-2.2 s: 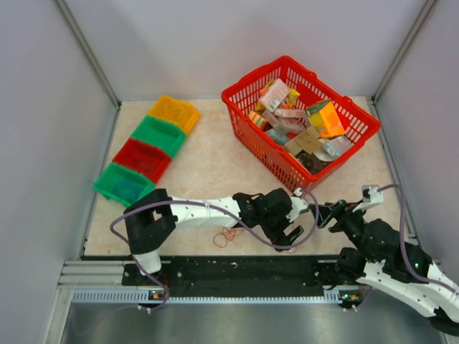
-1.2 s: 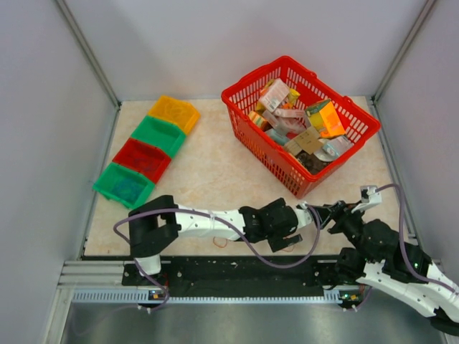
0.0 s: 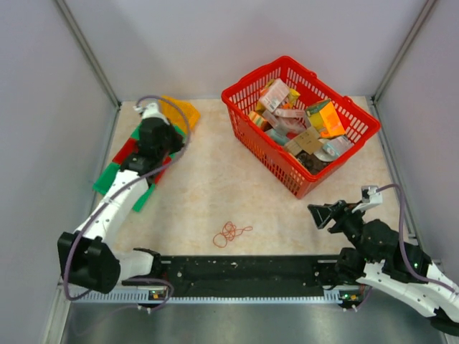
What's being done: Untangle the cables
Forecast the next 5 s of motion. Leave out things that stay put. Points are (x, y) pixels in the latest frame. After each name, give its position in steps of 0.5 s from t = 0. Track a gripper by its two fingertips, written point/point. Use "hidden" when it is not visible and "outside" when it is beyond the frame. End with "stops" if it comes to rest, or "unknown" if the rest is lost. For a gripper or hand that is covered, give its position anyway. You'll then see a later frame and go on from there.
robot's left gripper: (183, 138)/(183, 138) (161, 135)/(161, 135) (156, 134)/(156, 134) (152, 139)/(154, 121) (146, 146)/(151, 132) (147, 148)/(156, 139) (150, 147)/(161, 140) (152, 147)/(157, 144) (157, 145)/(157, 145) (159, 155)/(165, 150) (167, 158)/(175, 154)

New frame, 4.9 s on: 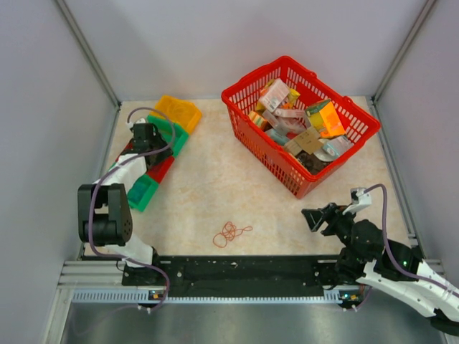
robot's left gripper: (164, 158)/(172, 152) (169, 152)/(176, 151) (171, 156)/(175, 156) (168, 154)/(174, 155) (167, 149)/(171, 150) (167, 153)/(170, 154) (168, 150)/(168, 150) (172, 138)/(172, 138) (164, 145)/(171, 143) (168, 148)/(174, 147) (169, 140)/(169, 140)

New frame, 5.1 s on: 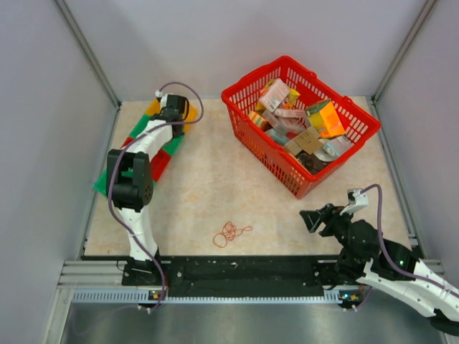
tangled red-orange cable: (230, 234) (230, 234) (230, 234) (233, 235) (244, 234) (257, 233) (263, 232) (261, 229) (219, 195) (198, 161) (173, 140)
robot's left gripper: (168, 137)/(168, 137) (153, 127)/(163, 123) (206, 170)/(217, 168) (236, 228)/(244, 234) (250, 230)/(250, 230) (271, 219)/(271, 219) (275, 221)/(275, 221) (277, 222)/(277, 222) (237, 180)/(237, 180) (189, 140)/(189, 140) (150, 112)/(150, 112)
robot's right gripper: (301, 211)/(315, 210) (301, 211)/(315, 210) (290, 216)/(306, 212) (261, 238)/(273, 228) (265, 234)/(278, 226) (262, 234)/(272, 223) (270, 221)/(278, 215) (267, 221)/(275, 215) (270, 223)/(282, 218) (274, 225)/(286, 220) (276, 223)/(288, 218)

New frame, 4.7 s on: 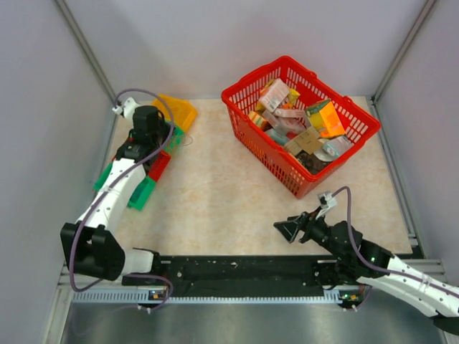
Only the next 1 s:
tangled red-orange cable: (177, 141) (171, 139) (165, 136)
robot's left gripper: (169, 126)/(169, 126) (148, 105)/(148, 105) (154, 123)/(155, 121)

